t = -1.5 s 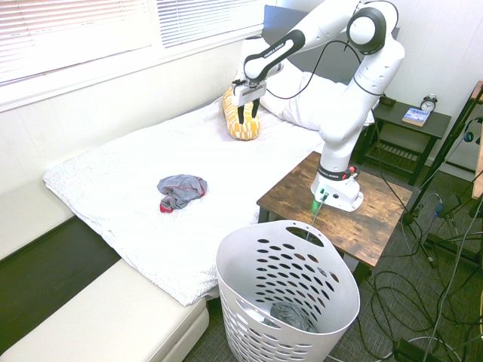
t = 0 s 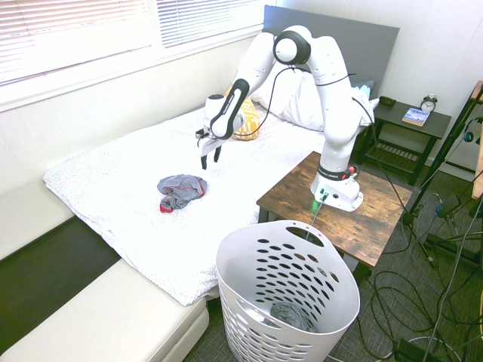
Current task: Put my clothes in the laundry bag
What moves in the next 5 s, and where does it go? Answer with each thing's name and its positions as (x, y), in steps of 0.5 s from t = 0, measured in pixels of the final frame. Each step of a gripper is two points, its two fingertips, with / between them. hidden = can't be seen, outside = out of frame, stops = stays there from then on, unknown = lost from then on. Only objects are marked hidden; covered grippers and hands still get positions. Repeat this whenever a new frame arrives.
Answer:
gray shirt with red trim: (182, 192) (182, 192) (182, 192) (182, 192) (181, 192) (179, 180) (177, 162) (174, 143) (198, 143) (245, 184) (289, 216)
robot gripper: (205, 169)/(216, 162) (201, 178)/(212, 171) (198, 187)/(208, 180) (196, 193)/(205, 187) (197, 190)/(202, 187) (192, 170)/(195, 168) (183, 139)/(186, 136) (174, 107)/(177, 105) (207, 95)/(210, 92) (262, 138)/(261, 133) (301, 181)/(299, 176)

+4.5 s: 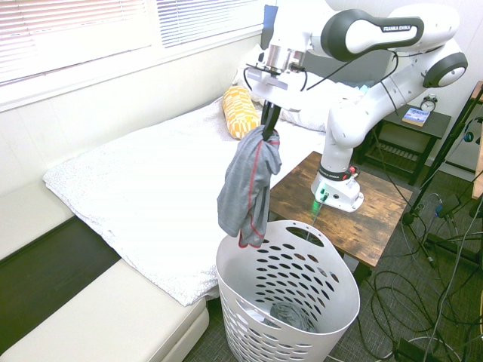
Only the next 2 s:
gray shirt with red trim: (248, 187) (291, 218) (288, 241) (281, 284) (277, 314)
robot gripper: (266, 141)/(264, 137) (304, 184)/(301, 179) (302, 201)/(298, 196) (297, 205)/(290, 196) (294, 204)/(284, 193)

